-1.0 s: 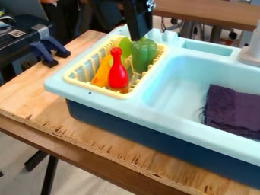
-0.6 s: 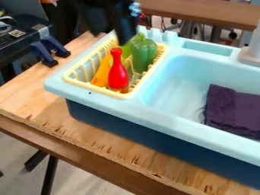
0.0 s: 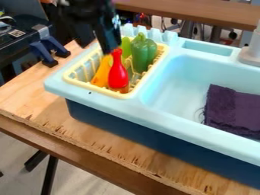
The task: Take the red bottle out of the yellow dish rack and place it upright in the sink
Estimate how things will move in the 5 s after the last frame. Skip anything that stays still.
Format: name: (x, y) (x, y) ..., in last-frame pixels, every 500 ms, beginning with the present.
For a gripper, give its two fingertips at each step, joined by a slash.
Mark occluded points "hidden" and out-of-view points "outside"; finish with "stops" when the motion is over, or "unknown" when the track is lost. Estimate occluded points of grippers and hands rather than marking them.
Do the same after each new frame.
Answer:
red bottle: (118, 79) (119, 79) (120, 78) (119, 73) (131, 61) (160, 52) (177, 85) (161, 82) (157, 93) (162, 99) (164, 99)
black robot gripper: (84, 46)/(110, 53) (102, 69)/(126, 72) (109, 69)/(132, 72) (106, 62)/(122, 65) (116, 49)/(129, 50) (143, 36)/(158, 38) (163, 72)/(177, 75) (148, 70)/(161, 74) (145, 82)/(158, 85) (145, 80)/(166, 85) (144, 59)/(174, 67)

